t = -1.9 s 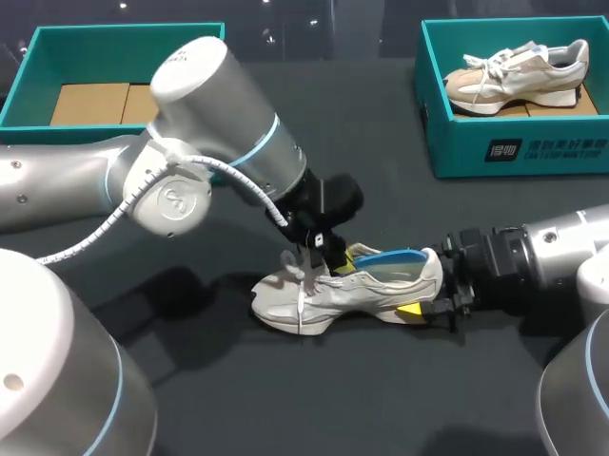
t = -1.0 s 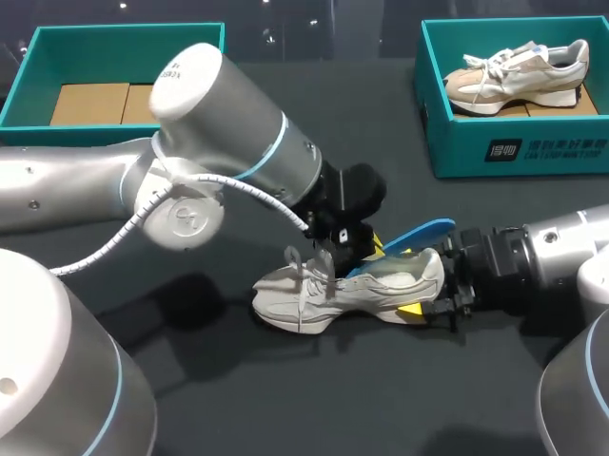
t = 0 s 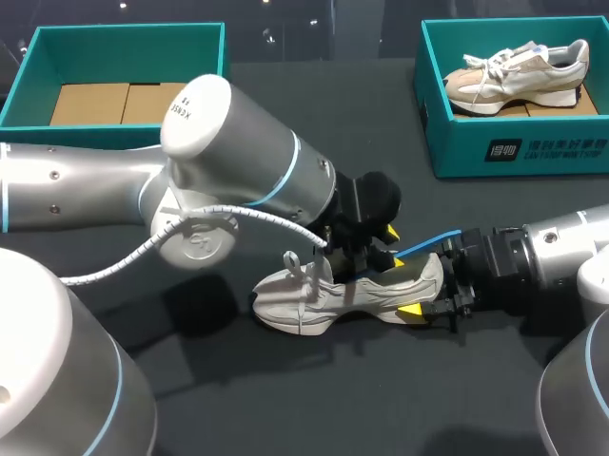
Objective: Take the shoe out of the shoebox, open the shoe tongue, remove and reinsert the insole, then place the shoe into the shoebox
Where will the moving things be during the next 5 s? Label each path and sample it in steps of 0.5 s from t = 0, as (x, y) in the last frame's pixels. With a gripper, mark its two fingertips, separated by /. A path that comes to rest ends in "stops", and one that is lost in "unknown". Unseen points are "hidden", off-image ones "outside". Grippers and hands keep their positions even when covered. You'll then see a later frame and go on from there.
blue and black insole: (382, 268) (392, 254) (400, 239) (413, 206) (406, 180) (374, 175) (351, 177) (337, 179) (323, 182) (318, 182) (318, 182)
robot's left gripper: (394, 245)/(398, 267) (410, 254)/(410, 257) (426, 226)/(427, 229) (447, 193)/(448, 196) (420, 179)/(421, 181) (398, 153)/(399, 155) (360, 149)/(361, 151) (340, 158)/(341, 160) stops
robot's right gripper: (398, 312)/(392, 273) (398, 312)/(393, 273) (398, 312)/(392, 273) (398, 312)/(392, 273) (398, 312)/(392, 273) (398, 312)/(392, 273) (398, 312)/(392, 273) (398, 312)/(392, 273) (405, 317)/(397, 270) (429, 307)/(418, 261) (437, 302)/(427, 257)

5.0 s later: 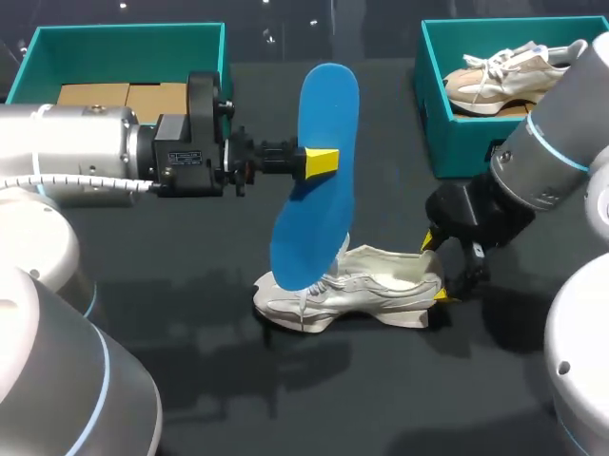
white sneaker: (349, 291) (349, 291) (349, 291) (349, 291) (349, 291) (351, 288) (350, 275) (356, 274) (360, 263) (367, 266) (363, 272)
robot's right gripper: (437, 302)/(427, 257) (425, 293)/(416, 249) (399, 275)/(390, 230) (380, 275)/(373, 231) (372, 281)/(367, 244) (369, 265)/(368, 260) (374, 259)/(374, 257) (381, 257)/(381, 255) (376, 253)/(378, 251) (380, 260)/(382, 259) (374, 268)/(376, 268)

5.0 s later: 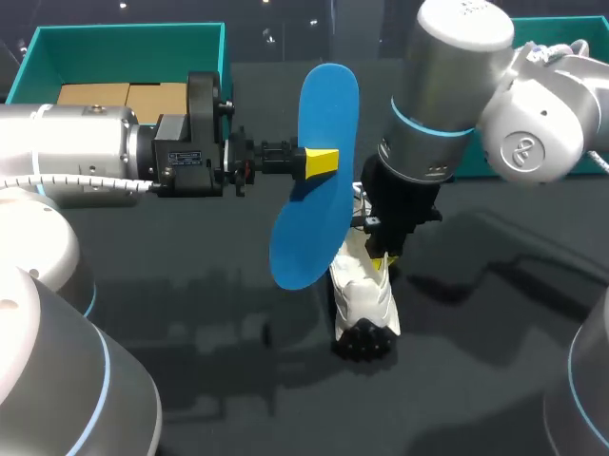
white sneaker: (363, 272) (361, 282) stops
blue and black insole: (318, 182) (318, 182) (318, 182) (318, 182) (317, 165) (315, 143) (313, 143) (316, 152) (324, 150) (333, 156) (345, 163)
robot's left gripper: (336, 158)/(337, 159) (336, 158)/(337, 159) (336, 158)/(337, 159) (336, 158)/(337, 159) (338, 156)/(339, 158) (330, 132)/(330, 135) (330, 147)/(329, 152) (335, 157)/(334, 161) (342, 164)/(341, 167) (349, 178)/(348, 180) (361, 181)/(360, 183)
robot's right gripper: (374, 268)/(376, 268) (376, 285)/(379, 285) (376, 297)/(378, 297) (363, 279)/(396, 282) (374, 263)/(413, 273) (409, 237)/(432, 258) (422, 200)/(431, 228) (430, 190)/(432, 218) (422, 161)/(422, 189) (393, 149)/(396, 175) (371, 149)/(372, 174)

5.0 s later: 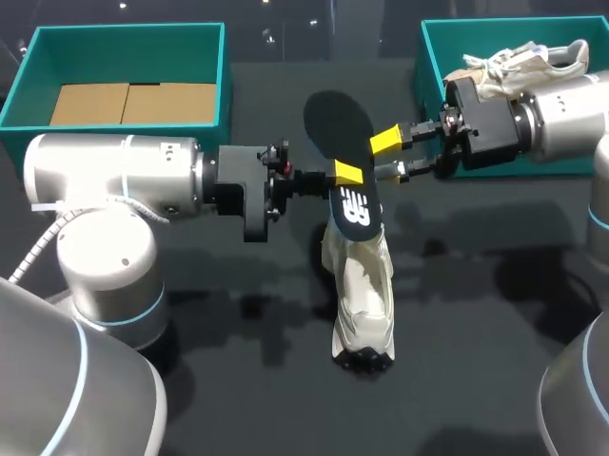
blue and black insole: (345, 163) (351, 166) (354, 171) (364, 180) (372, 190) (374, 197) stops
robot's left gripper: (361, 181)/(360, 183) (367, 185)/(366, 187) (371, 189)/(370, 191) (371, 186)/(369, 193) (320, 144)/(306, 181) (301, 130)/(281, 170) (314, 84)/(277, 124) (344, 53)/(297, 94) (379, 70)/(320, 96) (386, 87)/(326, 94) (390, 93)/(332, 88)
robot's right gripper: (371, 149)/(372, 174) (360, 151)/(360, 167) (354, 152)/(354, 166) (355, 160)/(355, 162) (370, 182)/(370, 184) stops

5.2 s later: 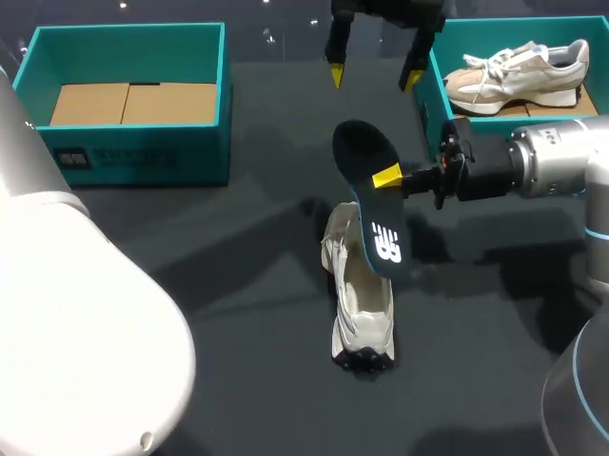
blue and black insole: (374, 197) (374, 197) (374, 197) (374, 197) (374, 197) (366, 198) (357, 199) (347, 200) (341, 201) (338, 203) (329, 209)
robot's left gripper: (397, 89)/(338, 85) (372, 102)/(310, 107) (350, 110)/(290, 125) (341, 104)/(288, 131) (323, 108)/(280, 141) (317, 129)/(283, 167) (322, 146)/(309, 177) (328, 159)/(324, 180) (335, 164)/(333, 181) (342, 168)/(341, 176) (339, 172)/(338, 175)
robot's right gripper: (372, 184)/(372, 186) (372, 184)/(372, 186) (372, 184)/(372, 186) (372, 184)/(372, 186) (372, 184)/(372, 186) (371, 183)/(370, 185) (352, 185)/(352, 188) (346, 187)/(345, 189) (338, 187)/(338, 189) (334, 188)/(334, 190) (344, 187)/(342, 198)

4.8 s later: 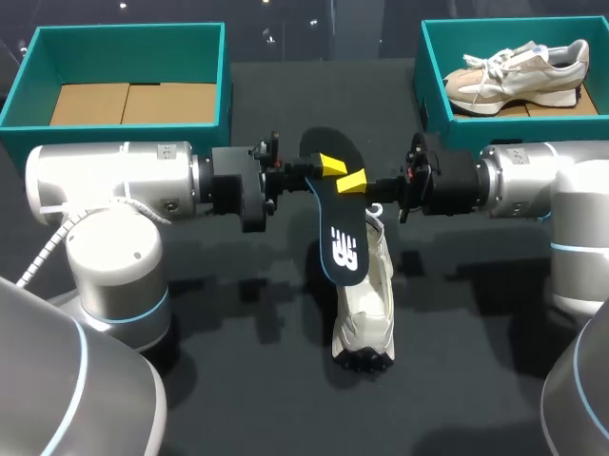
blue and black insole: (338, 204) (316, 217) (302, 229) (304, 237) (294, 234) (283, 234) (275, 241) (297, 270) (317, 283) (331, 285) (352, 289)
robot's left gripper: (344, 173)/(344, 175) (322, 180)/(322, 182) (312, 203)/(312, 207) (311, 202)/(311, 206) (303, 218)/(302, 222) (310, 238)/(309, 242) (301, 254)/(300, 258) (320, 280)/(319, 284) (332, 283)/(331, 287) (354, 288)/(353, 292) (368, 294)/(368, 298)
robot's right gripper: (336, 189)/(336, 191) (376, 184)/(374, 202) (397, 207)/(398, 216) (410, 220)/(409, 213) (437, 254)/(434, 232) (441, 298)/(438, 264) (433, 320)/(435, 282) (413, 334)/(411, 293) (403, 338)/(403, 296) stops

